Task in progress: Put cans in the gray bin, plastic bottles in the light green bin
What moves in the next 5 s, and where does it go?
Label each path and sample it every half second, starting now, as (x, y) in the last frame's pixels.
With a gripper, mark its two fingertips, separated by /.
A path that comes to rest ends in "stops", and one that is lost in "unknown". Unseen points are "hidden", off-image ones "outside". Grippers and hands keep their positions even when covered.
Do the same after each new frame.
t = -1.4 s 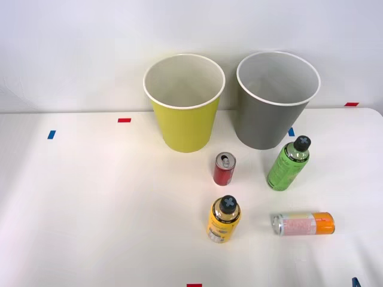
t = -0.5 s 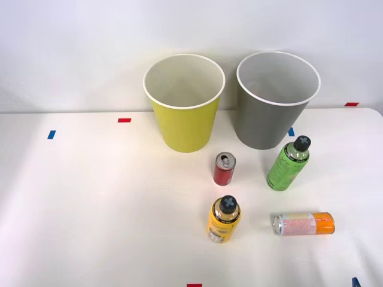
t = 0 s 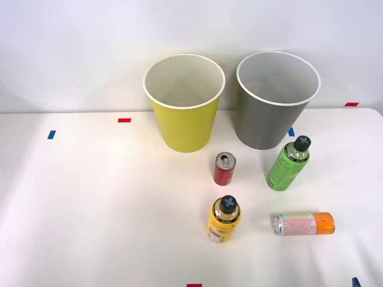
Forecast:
gripper: (354, 278)/(382, 276) (354, 278)/(382, 276) (354, 278)/(382, 276) (354, 278)/(382, 276) (354, 278)/(382, 276) (351, 279)/(382, 277) (359, 262)/(382, 268) (368, 245)/(382, 259) (374, 230)/(382, 254) (366, 228)/(381, 262) (352, 222)/(364, 260)

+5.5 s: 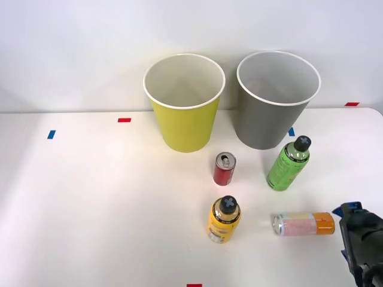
orange and white can: (304, 224) (304, 224) (304, 224) (304, 224) (304, 224) (305, 224) (312, 227) (341, 222) (378, 216) (382, 167) (357, 121)
gripper: (332, 212)/(341, 251) (321, 208)/(336, 250) (315, 207)/(330, 251) (308, 203)/(321, 248) (304, 203)/(317, 245) (308, 211)/(315, 237) (317, 210)/(323, 234) (346, 201)/(355, 220) (379, 193)/(382, 207) outside outside

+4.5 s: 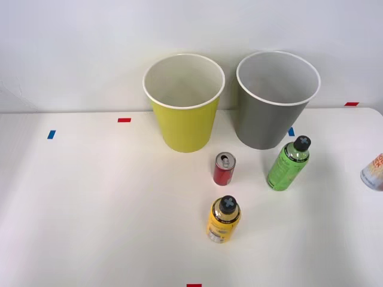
orange and white can: (382, 163) (355, 118) (327, 72) (308, 42) hidden hidden hidden hidden hidden hidden hidden
gripper: outside outside outside (301, 21)/(331, 24) (292, 22)/(330, 21) (283, 23)/(328, 17) (295, 28)/(345, 20) (336, 51)/(382, 44) outside outside outside

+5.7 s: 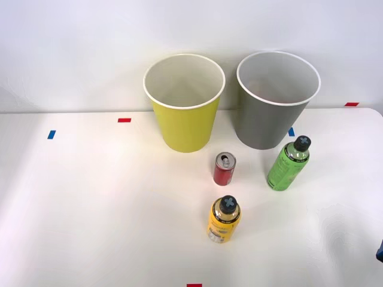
gripper: (382, 221)/(382, 231) outside outside (375, 224)/(382, 221) (333, 224)/(379, 217) (297, 225)/(354, 215) (297, 232)/(354, 222) (296, 240)/(354, 230) (296, 242)/(354, 238) (297, 245)/(355, 241) (297, 247)/(355, 244)

